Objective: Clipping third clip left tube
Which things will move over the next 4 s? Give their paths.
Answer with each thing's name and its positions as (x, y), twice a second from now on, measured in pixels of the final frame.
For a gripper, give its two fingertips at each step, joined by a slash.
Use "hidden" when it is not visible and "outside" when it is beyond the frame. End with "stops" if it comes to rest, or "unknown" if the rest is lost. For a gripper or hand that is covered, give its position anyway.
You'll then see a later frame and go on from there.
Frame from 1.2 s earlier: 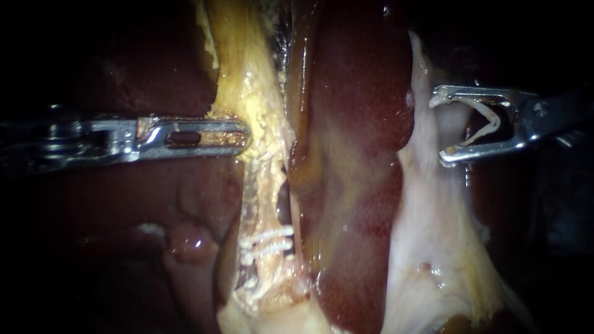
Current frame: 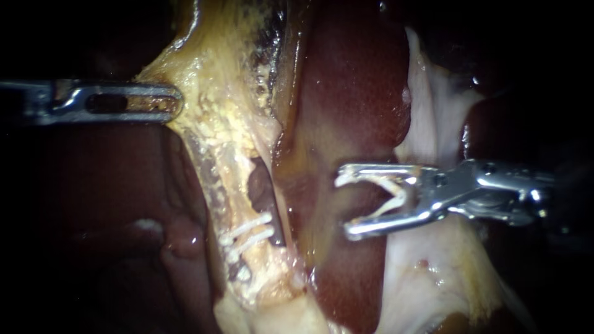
white surgical clip: (375, 197) (306, 208) (280, 199) (270, 209) (261, 222) (242, 222) (208, 211) (207, 196) (211, 184)
right gripper: (337, 173)/(346, 233) (272, 189)/(278, 240) (251, 182)/(253, 227) (241, 193)/(244, 238) (231, 207)/(236, 253) (210, 209)/(217, 251) (174, 201)/(185, 230) (174, 190)/(180, 209) (177, 182)/(180, 191)

